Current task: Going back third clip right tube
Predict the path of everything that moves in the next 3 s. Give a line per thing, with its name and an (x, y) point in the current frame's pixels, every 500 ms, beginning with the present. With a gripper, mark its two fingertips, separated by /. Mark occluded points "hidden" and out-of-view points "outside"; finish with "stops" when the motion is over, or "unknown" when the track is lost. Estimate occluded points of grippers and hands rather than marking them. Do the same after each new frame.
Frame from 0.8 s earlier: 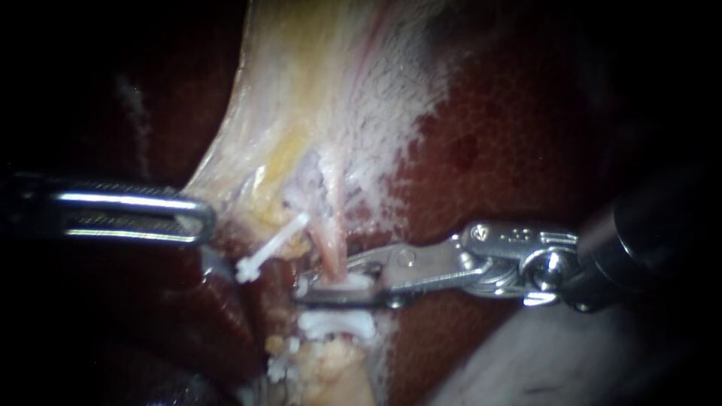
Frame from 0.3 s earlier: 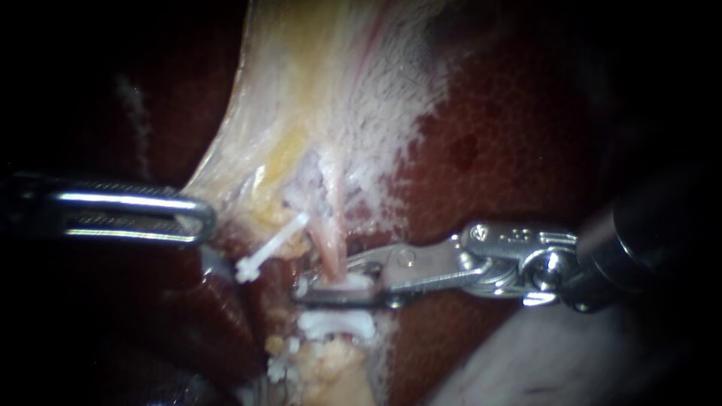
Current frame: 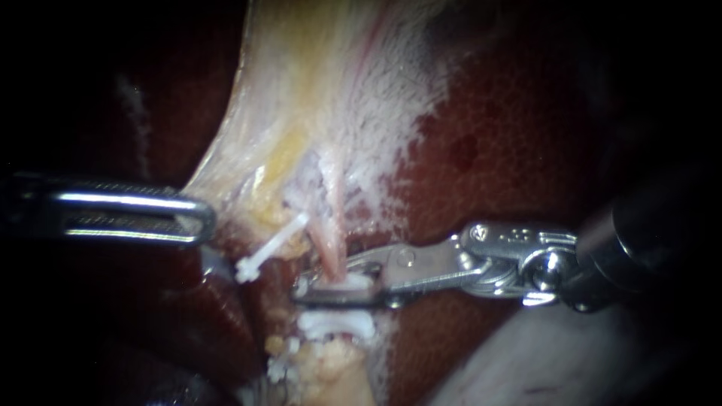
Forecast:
white surgical clip: (335, 285) (334, 280) (334, 279) (334, 278) (334, 277) (339, 274) (346, 273)
left gripper: (210, 211)/(210, 229) (210, 211)/(210, 229) (210, 210)/(210, 228) (209, 208)/(209, 226) (207, 205)/(207, 223) (220, 209)/(220, 226) (253, 225)/(253, 241)
right gripper: (300, 279)/(296, 298) (304, 266)/(304, 319) (328, 256)/(327, 327) (386, 224)/(388, 302) (425, 201)/(430, 284) (433, 198)/(439, 284) (434, 201)/(440, 287)

